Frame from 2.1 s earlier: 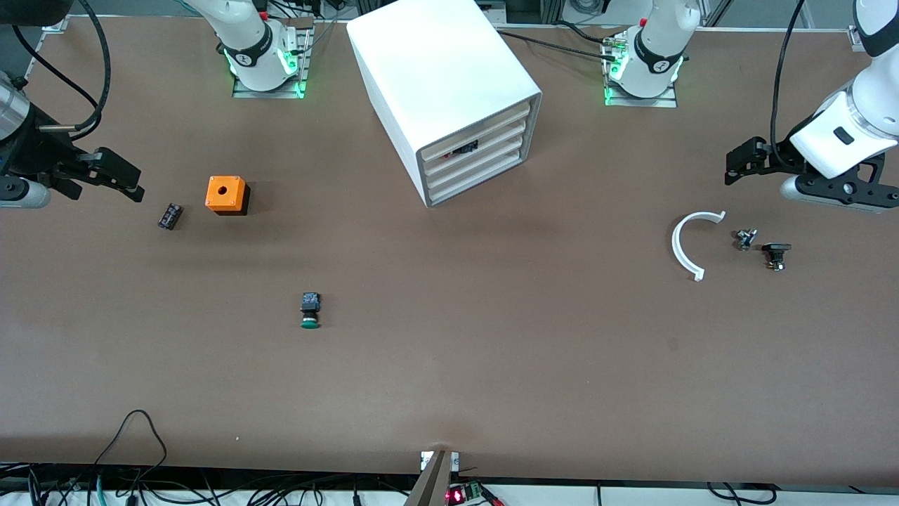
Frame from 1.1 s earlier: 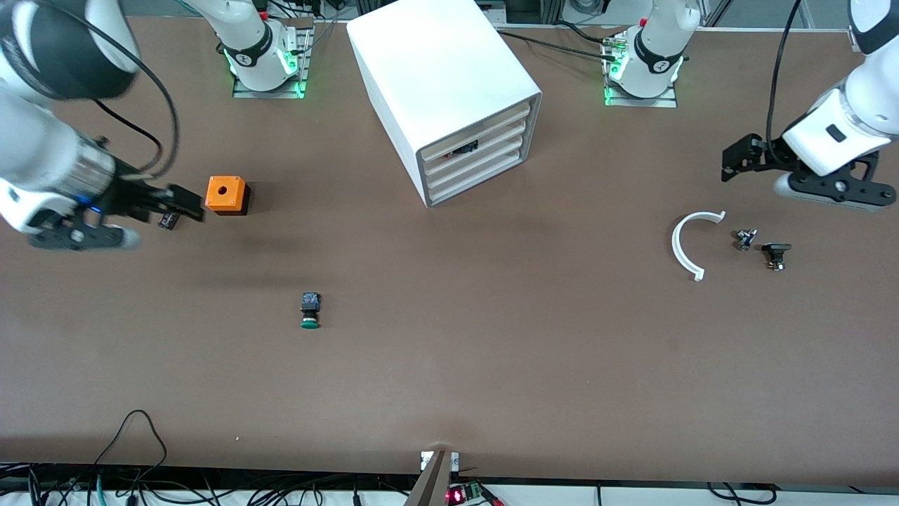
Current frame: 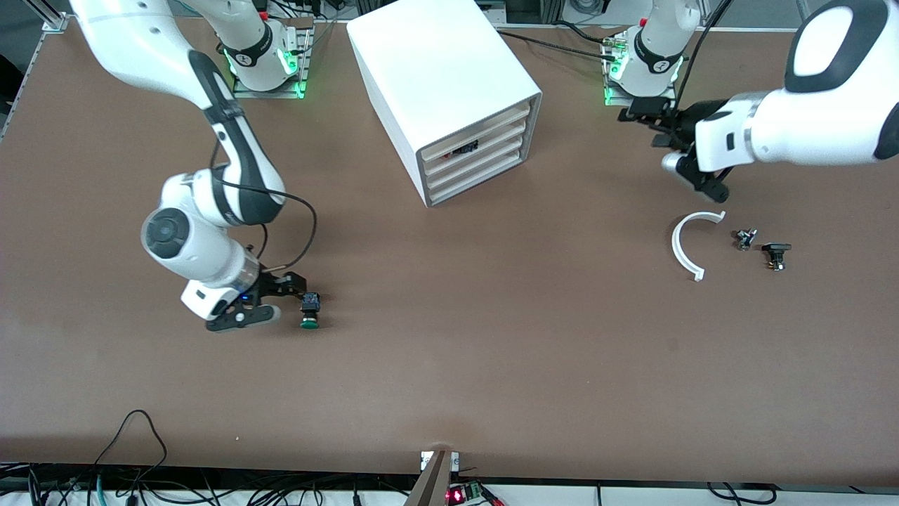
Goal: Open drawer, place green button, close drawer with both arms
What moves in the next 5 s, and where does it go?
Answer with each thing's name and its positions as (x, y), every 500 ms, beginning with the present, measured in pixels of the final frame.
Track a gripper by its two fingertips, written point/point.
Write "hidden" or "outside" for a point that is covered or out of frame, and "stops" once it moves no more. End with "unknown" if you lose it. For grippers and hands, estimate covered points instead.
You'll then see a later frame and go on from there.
green push button: (310, 311) (310, 311) (310, 311) (310, 311) (307, 309) (292, 303) (277, 291) (266, 276) (280, 260) (335, 242) (416, 232)
white drawer: (452, 131) (452, 131) (452, 131) (452, 131) (452, 131) (452, 131) (452, 131) (452, 131) (456, 137) (469, 155) (492, 184)
robot's left gripper: (619, 117)/(650, 141) (581, 147)/(602, 176) (553, 177)/(565, 204) (526, 173)/(534, 195) (509, 166)/(515, 183) (498, 158)/(502, 172) (493, 152)/(496, 163) (490, 152)/(490, 155) (493, 159)/(494, 163) (510, 183)/(511, 187) (541, 213)/(542, 216)
robot's right gripper: (261, 304)/(300, 296) (285, 308)/(321, 302) (295, 307)/(320, 303) (301, 307)/(316, 305) (296, 306)/(312, 304) (281, 298)/(299, 297) (262, 285)/(281, 285) (251, 264)/(271, 266) (259, 246)/(280, 251) (328, 226)/(346, 237) (422, 216)/(436, 229)

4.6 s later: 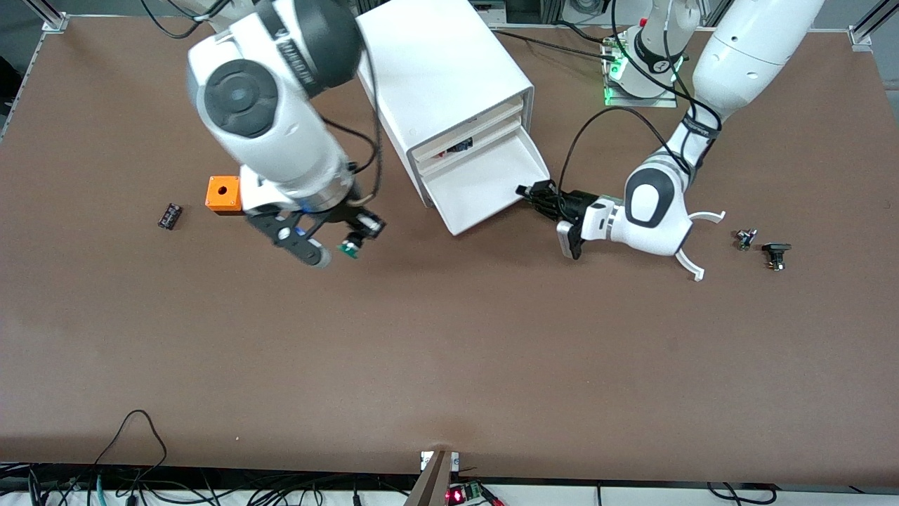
green push button: (357, 238) (434, 230) (486, 229) (505, 234) (510, 240) (512, 239) (513, 239) (513, 239) (513, 239) (512, 238) (506, 235)
white drawer: (475, 163) (497, 191) (499, 194) (499, 194) (499, 194) (499, 194) (499, 194) (499, 194) (499, 194) (498, 193) (493, 189)
robot's left gripper: (516, 190)/(517, 194) (543, 217)/(544, 220) (549, 221)/(552, 230) (571, 217)/(581, 236) (587, 218)/(608, 232) (588, 206)/(624, 211) (636, 219)/(677, 226) (627, 248)/(670, 247) (566, 268)/(604, 257) (530, 263)/(562, 248) (520, 252)/(551, 235)
robot's right gripper: (353, 221)/(370, 233) (436, 215)/(449, 229) (487, 217)/(498, 231) (509, 223)/(518, 236) (510, 225)/(521, 242) (485, 235)/(504, 268) (406, 261)/(437, 291) (304, 289)/(342, 311) (226, 289)/(267, 300) (171, 265)/(216, 267) (140, 243)/(189, 246)

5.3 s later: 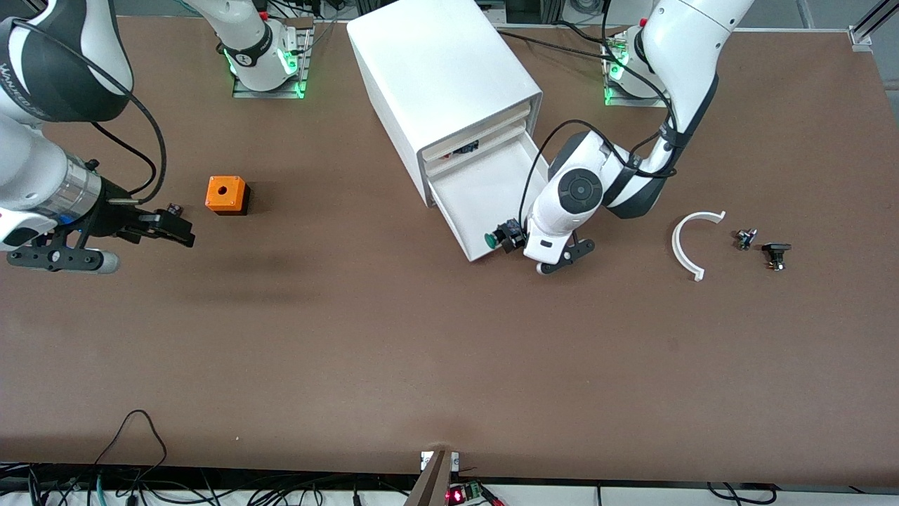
green push button: (503, 233) (489, 217) (479, 200) (471, 186) (464, 173) stops
white drawer: (490, 187) (478, 171) (468, 155) (461, 145) (455, 135) stops
robot's left gripper: (511, 246)/(543, 230) (496, 231)/(528, 216) (483, 210)/(516, 197) (476, 194)/(509, 182) (467, 179)/(500, 167) (466, 177)/(499, 165) (480, 183)/(515, 171) (520, 198)/(561, 192) (592, 210)/(639, 212) (674, 212)/(724, 223) (729, 192)/(785, 200)
robot's right gripper: (140, 238)/(189, 242) (130, 233)/(179, 237) (125, 233)/(175, 237) (125, 233)/(176, 237) (122, 234)/(174, 237) (89, 216)/(146, 220) (82, 184)/(138, 188) stops

